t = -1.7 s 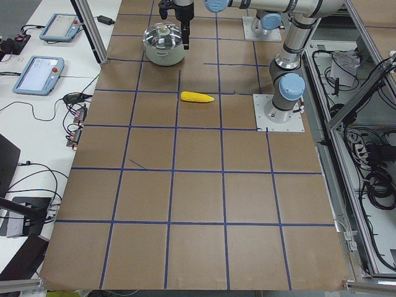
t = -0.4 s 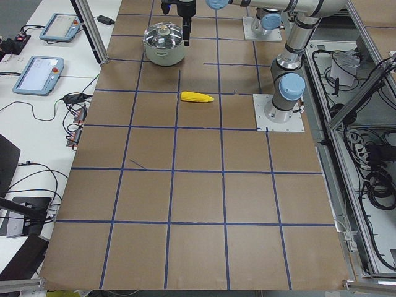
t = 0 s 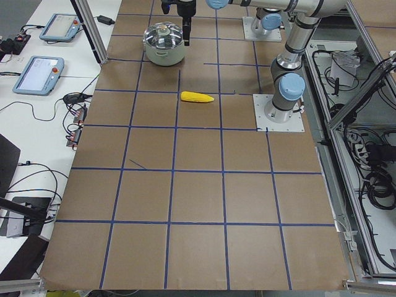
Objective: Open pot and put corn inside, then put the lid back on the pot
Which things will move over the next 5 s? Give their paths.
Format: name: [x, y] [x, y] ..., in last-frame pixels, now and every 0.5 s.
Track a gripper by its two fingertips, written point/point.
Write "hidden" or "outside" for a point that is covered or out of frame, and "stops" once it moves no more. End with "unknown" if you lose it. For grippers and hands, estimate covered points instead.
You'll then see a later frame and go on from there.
glass pot lid: [163, 35] [163, 35] [163, 35] [163, 35] [163, 35] [163, 35] [163, 35] [163, 35] [163, 35] [162, 26] [162, 5]
robot's left gripper: [187, 46]/[188, 34] [187, 47]/[187, 35] [187, 47]/[188, 35] [187, 47]/[188, 35] [187, 48]/[187, 36] [186, 49]/[187, 36] [186, 49]/[187, 37] [186, 49]/[187, 37] [186, 48]/[187, 36] [185, 47]/[186, 35] [187, 59]/[188, 47]
robot's right gripper: outside outside [166, 14]/[166, 4] [164, 25]/[163, 15] [162, 32]/[161, 22] [163, 33]/[162, 24] [164, 33]/[163, 24] [165, 33]/[163, 26] [164, 32]/[163, 27] [163, 25]/[162, 19] outside

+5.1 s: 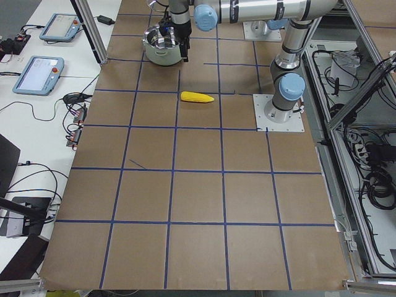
yellow corn cob: [197, 97] [197, 97] [197, 97] [194, 94] [189, 89] [179, 68] [167, 42] [165, 40] [163, 37] [163, 39] [164, 42]
robot's left gripper: [186, 63]/[188, 51] [188, 87]/[190, 75] [193, 100]/[195, 87] [192, 105]/[194, 95] [189, 100]/[190, 95] [174, 72]/[175, 68] [164, 45]/[164, 41] [161, 36]/[162, 33] [159, 40]/[160, 37] [158, 46]/[159, 38] [157, 42]/[159, 32]

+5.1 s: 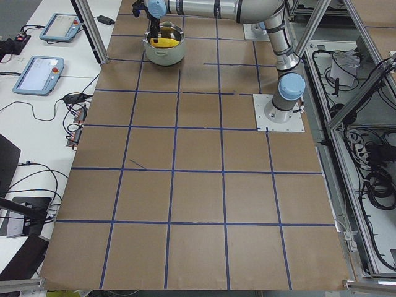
glass pot lid: hidden hidden hidden [165, 21] [164, 26] [163, 30] stops
robot's left gripper: [156, 43]/[158, 32] [162, 46]/[163, 35] [188, 49]/[187, 37] [192, 51]/[191, 39] [189, 49]/[190, 37] stops
robot's right gripper: outside outside [164, 4]/outside [166, 17]/[165, 12] [165, 26]/[165, 20] [164, 32]/[163, 26] stops

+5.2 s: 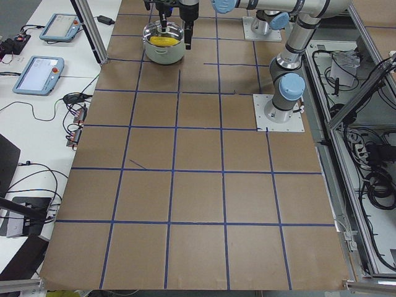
robot's right gripper: [165, 31]/[164, 26] [165, 30]/[164, 25] [165, 31]/[163, 23] [160, 29]/[158, 20] [154, 12]/[153, 2] outside outside outside outside outside outside

